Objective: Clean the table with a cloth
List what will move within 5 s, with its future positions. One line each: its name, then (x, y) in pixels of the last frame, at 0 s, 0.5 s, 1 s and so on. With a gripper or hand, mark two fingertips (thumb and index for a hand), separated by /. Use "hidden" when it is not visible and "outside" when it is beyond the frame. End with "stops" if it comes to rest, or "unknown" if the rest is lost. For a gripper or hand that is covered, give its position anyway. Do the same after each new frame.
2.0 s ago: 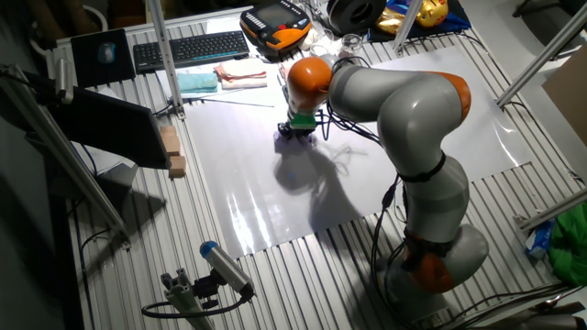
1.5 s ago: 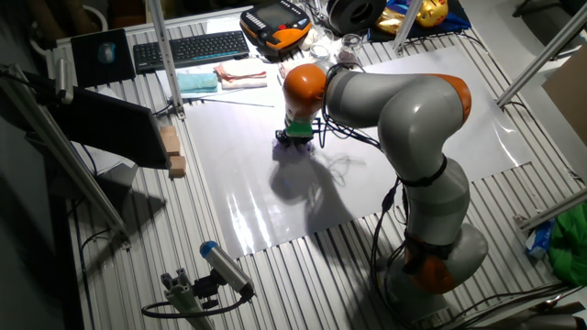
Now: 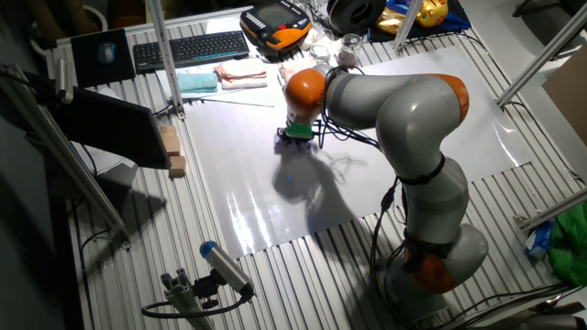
purple cloth: (295, 147) (299, 139) (306, 135) (311, 139) (307, 144) (302, 142) (306, 136) (312, 133) (314, 132) (314, 132) (322, 127)
gripper: (290, 143)/(294, 144) (294, 137)/(299, 137) (303, 134)/(307, 134) (308, 138)/(313, 137) (303, 145)/(308, 145) (297, 140)/(302, 140) (305, 132)/(310, 131) (310, 129)/(314, 129) (310, 129)/(314, 129) (310, 129)/(314, 129) (317, 125)/(321, 124)

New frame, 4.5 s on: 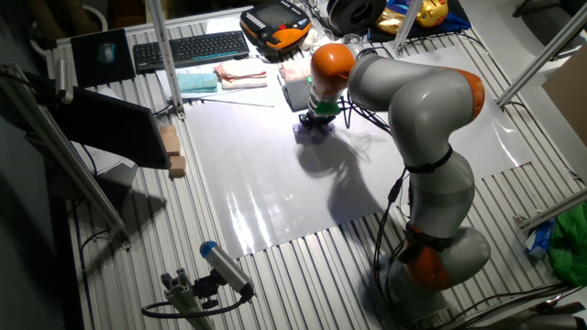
purple cloth: (314, 132) (322, 127) (330, 125) (336, 124) (343, 124) (344, 124) (345, 124) (351, 122) (361, 119) (366, 120) (367, 122)
gripper: (310, 129)/(314, 129) (317, 125)/(321, 124) (330, 123)/(334, 122) (341, 122)/(345, 121) (341, 122)/(345, 121) (341, 121)/(345, 121) (341, 122)/(345, 121) (347, 119)/(352, 118) (358, 118)/(363, 117) (363, 119)/(367, 118) (364, 122)/(368, 121)

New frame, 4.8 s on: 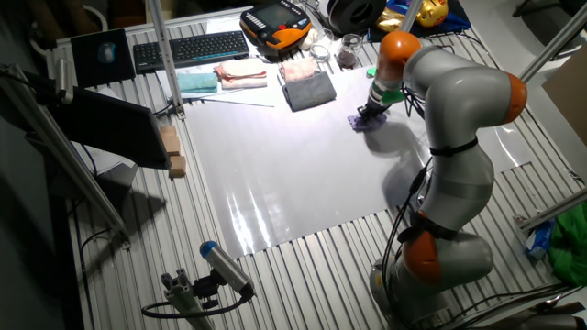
purple cloth: (367, 121) (366, 124) (359, 123) (355, 122) (356, 120) (356, 118) (358, 116) (361, 116) (367, 116) (373, 119) (372, 120)
gripper: (363, 121)/(368, 120) (363, 124)/(368, 123) (356, 124)/(361, 124) (351, 123)/(355, 122) (349, 120)/(354, 119) (352, 118)/(356, 118) (354, 115)/(358, 115) (355, 116)/(359, 115) (362, 115)/(366, 114) (368, 117)/(372, 115) (370, 123)/(374, 122)

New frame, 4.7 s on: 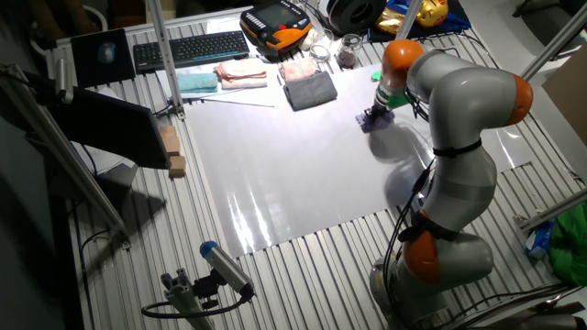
purple cloth: (375, 120) (370, 120) (364, 120) (359, 117) (353, 116) (350, 118) (346, 124) (343, 128) (339, 132) (336, 136) (335, 135)
gripper: (371, 121)/(375, 119) (366, 124)/(370, 123) (361, 120)/(365, 119) (356, 117)/(360, 116) (351, 115)/(355, 115) (345, 120)/(349, 119) (342, 124)/(346, 123) (341, 127)/(345, 127) (336, 132)/(340, 132) (332, 135)/(336, 134) (330, 134)/(334, 133)

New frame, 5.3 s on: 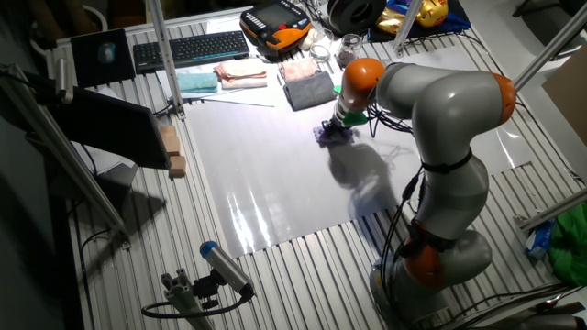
human hand: outside outside outside outside outside outside outside outside outside (189, 12)/(197, 16) (180, 19)/(189, 25)
gripper: (330, 134)/(334, 133) (327, 133)/(338, 131) (330, 129)/(342, 127) (337, 125)/(343, 124) (340, 123)/(340, 123) (340, 124)/(340, 124) (341, 123)/(341, 123) (343, 119)/(343, 119) (344, 117)/(344, 117) (349, 117)/(349, 117) (350, 117)/(350, 117)

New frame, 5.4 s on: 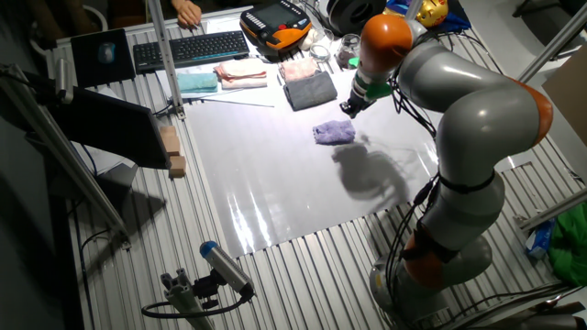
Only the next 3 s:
human hand: (179, 20)/(187, 26) (176, 22)/(184, 27) (176, 22)/(185, 27) (176, 22)/(185, 27) (188, 30)/(197, 35) (199, 37)/(209, 42) (205, 39)/(216, 43)

